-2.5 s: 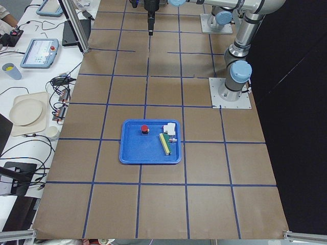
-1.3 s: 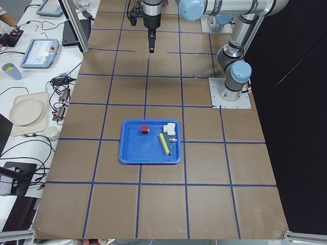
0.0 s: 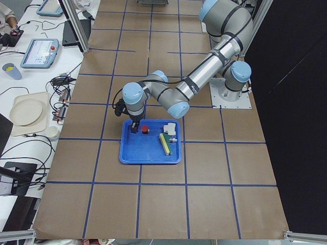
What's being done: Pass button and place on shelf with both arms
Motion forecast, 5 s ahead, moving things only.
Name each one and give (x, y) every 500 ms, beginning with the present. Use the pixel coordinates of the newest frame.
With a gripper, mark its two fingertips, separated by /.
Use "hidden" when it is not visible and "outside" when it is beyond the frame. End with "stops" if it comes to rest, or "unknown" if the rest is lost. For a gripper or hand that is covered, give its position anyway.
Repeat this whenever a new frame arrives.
red push button: (145, 130) (145, 130) (145, 130) (145, 130) (145, 130) (145, 129) (146, 126) (149, 104) (152, 76) (154, 56) hidden
robot's left gripper: (137, 131)/(141, 117) (139, 136)/(143, 122) (143, 136)/(146, 122) (143, 137)/(145, 124) (144, 134)/(146, 126) (145, 133)/(146, 127) (145, 131)/(147, 125) (150, 110)/(151, 104) (154, 74)/(155, 67) (156, 51)/(156, 44) (160, 32)/(160, 25)
robot's right gripper: outside outside outside outside (162, 0)/(171, 0) outside outside outside outside outside outside

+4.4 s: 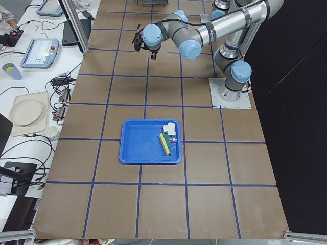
robot's left gripper: (154, 55)/(155, 49) (159, 37)/(159, 30) (159, 22)/(160, 14) (160, 13)/(159, 6) (159, 6)/outside stops
robot's right gripper: outside outside outside outside/(163, 2) (150, 1)/(164, 2) (150, 0)/(164, 1) (152, 1)/(165, 1) (152, 2)/(166, 2) (154, 5)/(168, 4) stops

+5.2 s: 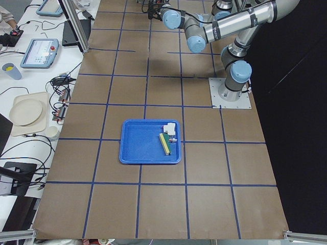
robot's left gripper: (160, 8)/(160, 1) (160, 8)/(160, 1) (160, 9)/(160, 0) (160, 13)/outside (159, 14)/outside (156, 24)/(156, 8) (152, 33)/(149, 17) (152, 39)/(150, 24) (156, 39)/(155, 29) (152, 38)/(152, 27) (153, 38)/(155, 28)
robot's right gripper: (157, 5)/(165, 5) (157, 6)/(164, 5) (157, 5)/(164, 5) (156, 4)/(162, 4) (156, 2)/(162, 2) outside outside outside outside outside outside

